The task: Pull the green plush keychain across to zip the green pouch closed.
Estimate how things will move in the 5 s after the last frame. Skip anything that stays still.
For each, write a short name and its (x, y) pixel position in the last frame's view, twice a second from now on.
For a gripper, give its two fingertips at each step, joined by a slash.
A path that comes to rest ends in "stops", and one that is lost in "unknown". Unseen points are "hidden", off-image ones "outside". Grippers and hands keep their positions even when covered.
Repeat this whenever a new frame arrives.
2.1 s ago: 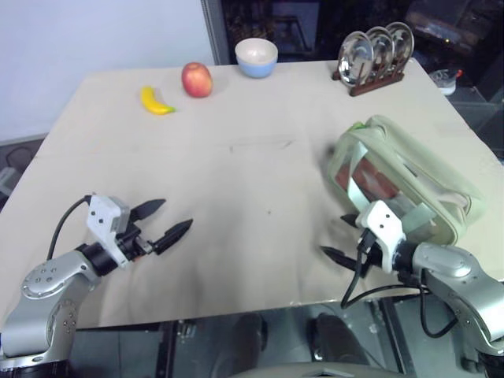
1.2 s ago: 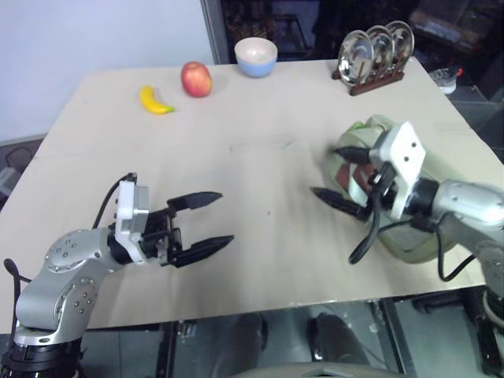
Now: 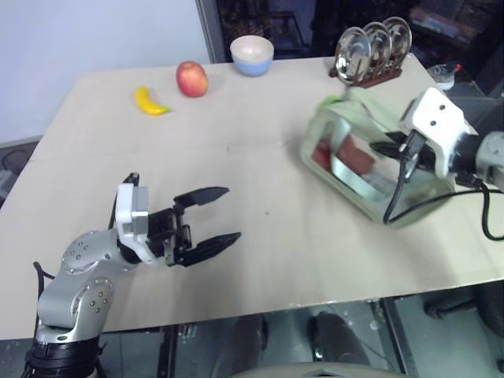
green zippered pouch: (380, 157) (295, 151) (271, 158) (260, 163) (249, 168) (249, 167) (250, 166) (247, 165) (244, 165) stops
green plush keychain: (330, 109) (230, 136) (203, 160) (195, 171) (187, 183) (162, 135) (194, 132) (222, 126) (223, 131) stops
left gripper: (230, 189)/(242, 233) (178, 182)/(204, 205) (175, 184)/(196, 200) (185, 186)/(198, 197) (196, 188)/(200, 195) (165, 142)/(174, 152) (193, 132)/(212, 154) (212, 123)/(218, 147) (190, 157)/(202, 177) (169, 191)/(186, 208) (190, 189)/(203, 201)
right gripper: (376, 139)/(369, 146) (291, 135)/(289, 147) (271, 149)/(272, 159) (262, 154)/(264, 163) (253, 160)/(256, 168) (249, 160)/(254, 169) (243, 160)/(249, 169) (241, 159)/(246, 169) (242, 160)/(247, 169) (244, 161)/(248, 169) (239, 139)/(242, 164)

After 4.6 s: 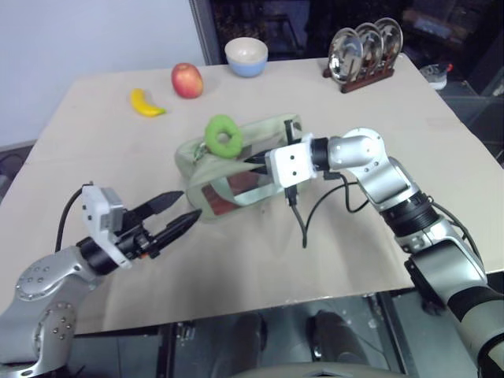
green zippered pouch: (241, 165) (243, 166) (245, 166) (246, 166) (246, 165) (247, 164) (249, 162) (250, 156) (248, 153) (240, 151) (234, 151)
green plush keychain: (224, 136) (221, 132) (218, 128) (217, 127) (216, 129) (215, 124) (219, 110) (219, 93) (224, 79) (271, 80) (318, 104)
left gripper: (184, 192)/(202, 209) (191, 188)/(204, 199) (199, 184)/(205, 188) (202, 182)/(206, 184) (202, 183)/(206, 184) (202, 182)/(206, 184) (201, 177)/(205, 179) (199, 167)/(203, 168) (196, 165)/(200, 166) (191, 170)/(195, 172) (187, 171)/(191, 172)
right gripper: (243, 161)/(248, 169) (238, 133)/(240, 163) (233, 106)/(232, 156) (227, 101)/(226, 152) (219, 111)/(222, 153) (220, 125)/(221, 132) (232, 114)/(233, 119) (234, 95)/(235, 101) (241, 83)/(242, 88) (281, 84)/(281, 89) (319, 107)/(316, 111)

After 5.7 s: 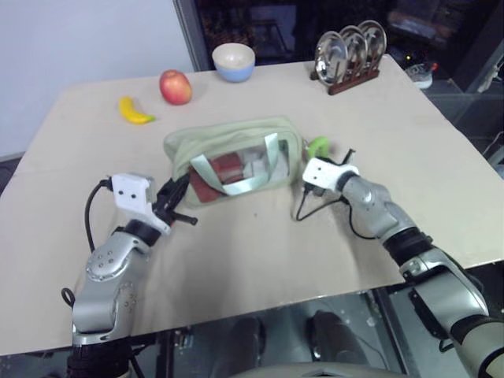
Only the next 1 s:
left gripper: (187, 173)/(191, 175) (191, 171)/(195, 173) (185, 170)/(203, 176)
right gripper: (317, 157)/(313, 159) (322, 158)/(318, 161) (332, 154)/(319, 165)

